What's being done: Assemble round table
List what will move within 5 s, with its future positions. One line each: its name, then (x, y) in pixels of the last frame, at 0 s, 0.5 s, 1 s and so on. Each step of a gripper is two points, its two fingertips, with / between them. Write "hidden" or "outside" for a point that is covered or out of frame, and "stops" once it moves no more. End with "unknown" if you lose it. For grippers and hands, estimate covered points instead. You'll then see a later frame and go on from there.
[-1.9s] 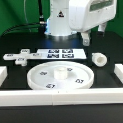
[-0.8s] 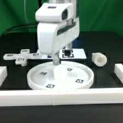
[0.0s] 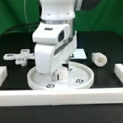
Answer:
white round tabletop: (61, 76) (60, 77) (60, 77) (66, 77) (77, 78) (81, 78) (85, 78) stops
gripper: (55, 81)/(64, 71) (57, 81)/(64, 72) (58, 79)/(63, 73) (66, 80)/(71, 73) (78, 81)/(81, 74) (85, 80)/(88, 74) (84, 82)/(89, 73) (79, 70)/(88, 62) (86, 61)/(98, 55) (87, 58)/(104, 54) (90, 56)/(111, 54)

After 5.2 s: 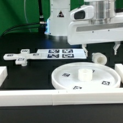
white cylindrical table leg: (99, 59) (99, 59) (99, 59) (99, 59) hidden hidden hidden (97, 47) (98, 51) (97, 48) (95, 47)
gripper: (91, 56)/(111, 55) (89, 56)/(109, 54) (90, 55)/(110, 54) (88, 57)/(107, 56) (89, 61)/(108, 60) (93, 62)/(105, 61) (93, 59)/(105, 58) (92, 49)/(104, 47) (90, 49)/(103, 46) (90, 51)/(104, 48) (88, 42)/(102, 39)

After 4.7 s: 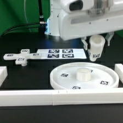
white cylindrical table leg: (96, 47) (94, 46) (89, 49) (86, 53) (86, 57) (86, 58) (86, 59) stops
gripper: (90, 50)/(103, 47) (87, 43)/(101, 41) (83, 44)/(97, 43) (80, 47)/(94, 46) (79, 52)/(93, 51) (79, 54)/(93, 53) (78, 55)/(94, 53) (72, 46)/(94, 45) (71, 49)/(93, 47) (77, 49)/(98, 45) (75, 51)/(95, 45)

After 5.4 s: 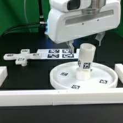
white round tabletop: (84, 77) (84, 77) (85, 76) (86, 76) stops
gripper: (75, 53)/(94, 47) (78, 55)/(96, 48) (80, 54)/(92, 50) (81, 52)/(95, 51) (80, 50)/(94, 52) (80, 50)/(93, 53) (83, 48)/(89, 52) (90, 48)/(91, 52) (92, 47)/(93, 54) (89, 47)/(100, 53) (82, 48)/(102, 50)

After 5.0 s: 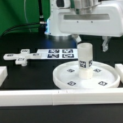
white round tabletop: (86, 76) (86, 76) (86, 76) (86, 76) (86, 76) (86, 76) (86, 78) (86, 78) (84, 78) (86, 78) (87, 78)
white cylindrical table leg: (85, 58) (85, 58) (85, 58) (85, 58) (85, 58) (85, 58) (84, 60) (84, 60) (83, 59) (85, 59) (86, 60)
gripper: (82, 48)/(102, 50) (75, 51)/(98, 50) (75, 55)/(98, 50) (77, 57)/(95, 50) (80, 57)/(90, 49) (84, 60)/(87, 51) (83, 58)/(83, 53) (83, 58)/(83, 53) (78, 58)/(85, 53) (77, 57)/(89, 54) (78, 57)/(93, 55)

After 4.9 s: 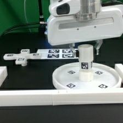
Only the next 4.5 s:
gripper: (78, 57)/(92, 55) (79, 56)/(93, 56) (81, 55)/(94, 56) (83, 54)/(92, 57) (88, 54)/(93, 58) (87, 52)/(95, 59) (83, 54)/(100, 58) (79, 56)/(101, 56) (78, 58)/(101, 55) (78, 60)/(99, 53)

